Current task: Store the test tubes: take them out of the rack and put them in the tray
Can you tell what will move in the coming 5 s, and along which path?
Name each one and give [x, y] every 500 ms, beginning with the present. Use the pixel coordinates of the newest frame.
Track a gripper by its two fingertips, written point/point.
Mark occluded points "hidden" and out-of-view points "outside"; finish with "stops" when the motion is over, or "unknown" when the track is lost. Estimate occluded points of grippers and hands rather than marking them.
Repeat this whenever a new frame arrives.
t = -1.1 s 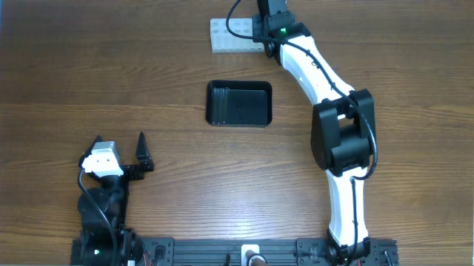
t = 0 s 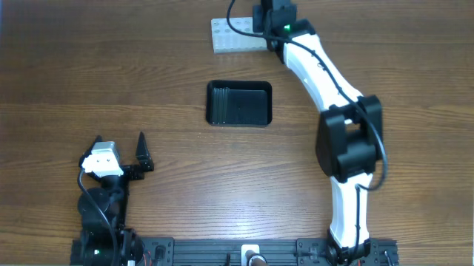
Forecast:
clear test tube: hidden hidden [250, 92] [244, 99] [242, 103] [244, 105] [246, 106] [249, 107] [254, 107] stops
robot's right gripper: [269, 7]/[272, 7] outside [249, 73]/[252, 73] [244, 81]/[247, 81] [242, 86]/[244, 87] [236, 87]/[249, 87] [260, 17]/[295, 14] [342, 55]/[392, 56] [350, 126]/[396, 132] [338, 128]/[381, 131] [338, 133]/[380, 138]

